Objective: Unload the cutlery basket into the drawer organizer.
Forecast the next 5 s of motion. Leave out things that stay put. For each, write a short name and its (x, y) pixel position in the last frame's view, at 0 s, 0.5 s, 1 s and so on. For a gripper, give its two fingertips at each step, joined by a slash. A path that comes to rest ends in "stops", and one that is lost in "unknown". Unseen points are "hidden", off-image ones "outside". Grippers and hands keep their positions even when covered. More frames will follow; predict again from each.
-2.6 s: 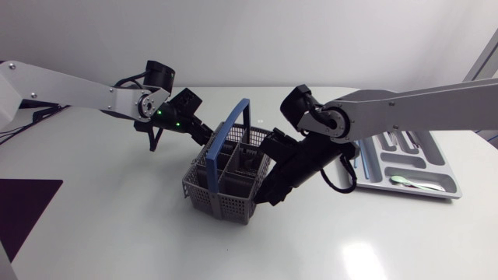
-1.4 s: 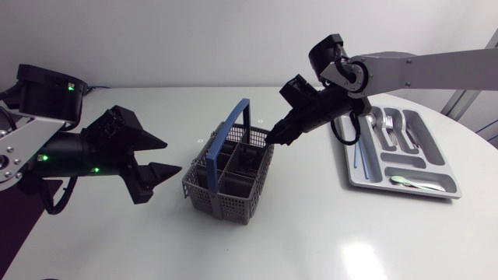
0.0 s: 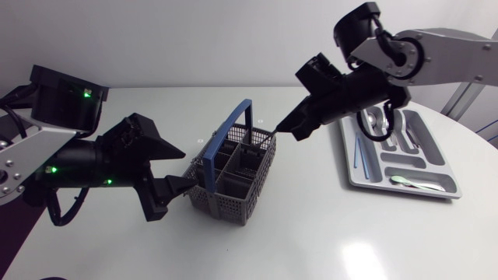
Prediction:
small metal spoon: (262, 144) (297, 160) (285, 230) (267, 240) (266, 240) (267, 240) (268, 228) (271, 210) (277, 213) stops
robot's left gripper: (185, 155)/(199, 185) (226, 138)/(239, 178) (259, 190)/(265, 235) (268, 222)/(269, 259) (269, 235)/(269, 252) (269, 240)/(270, 247) (265, 234)/(265, 234) (267, 211)/(267, 211) (269, 209)/(269, 209) stops
robot's right gripper: (278, 131)/(278, 131) (318, 153)/(318, 153) (308, 222)/(308, 222) (291, 230)/(291, 230) (289, 231)/(289, 231) (289, 233)/(289, 233) (294, 234)/(294, 208) (311, 227)/(318, 177) (297, 248)/(304, 195) (293, 228)/(300, 201) (280, 226)/(287, 214)

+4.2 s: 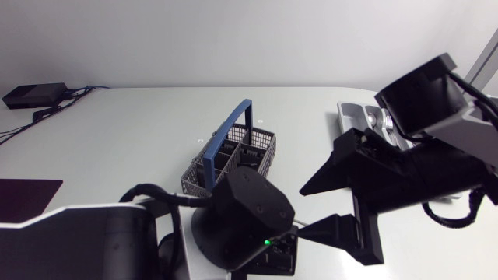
small metal spoon: (281, 216) (277, 216) (274, 216) (273, 216) (295, 211) (346, 199) (398, 186) (405, 184) (413, 183) stops
robot's left gripper: (274, 211)/(274, 211) (271, 211)/(271, 211) (270, 211)/(270, 211) (270, 208)/(269, 214) (262, 184)/(261, 211) (241, 148)/(248, 180) (222, 128)/(233, 159) (222, 129)/(233, 160) (223, 130)/(234, 160) (217, 122)/(230, 154) (187, 129)/(200, 157)
robot's right gripper: (295, 239)/(301, 195) (288, 225)/(297, 204) (279, 227)/(283, 220) (279, 226)/(280, 225) (288, 226)/(288, 225) (337, 214)/(337, 214) (406, 192)/(406, 192) (427, 188)/(427, 188) (426, 188)/(426, 188) (429, 186)/(435, 165) (394, 161)/(405, 134)

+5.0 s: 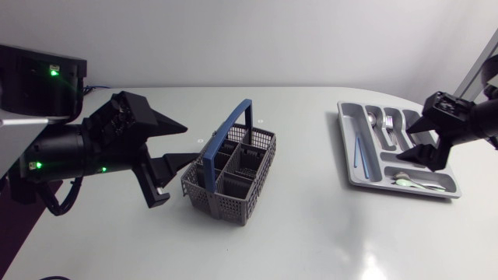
grey cutlery basket with blue handle: (229, 170) (229, 169) (230, 167) (230, 167) (230, 168) (232, 159) (233, 153) stops
robot's left gripper: (187, 129)/(200, 157) (177, 172)/(185, 197) (186, 190)/(191, 210) (186, 181)/(192, 198) (179, 158)/(187, 171) (185, 140)/(193, 152) (186, 135)/(194, 147) (187, 131)/(196, 143) (184, 128)/(193, 141) (182, 136)/(191, 149) (162, 131)/(177, 151)
robot's right gripper: (394, 161)/(405, 134) (300, 162)/(312, 142) (280, 131)/(283, 128) (270, 143)/(271, 142) (279, 172)/(279, 170) (277, 167)/(278, 166) (276, 159)/(277, 157) (276, 159)/(277, 158) (281, 158)/(285, 154) (282, 162)/(297, 148) (306, 154)/(327, 135)

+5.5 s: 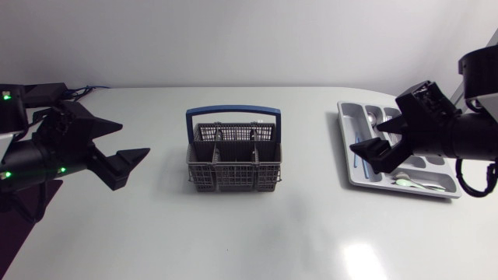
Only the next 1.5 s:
robot's left gripper: (123, 125)/(151, 151) (85, 125)/(127, 147) (72, 151)/(116, 164) (63, 170)/(107, 174)
robot's right gripper: (348, 150)/(377, 130) (387, 156)/(432, 134) (392, 168)/(440, 155) (391, 172)/(436, 170)

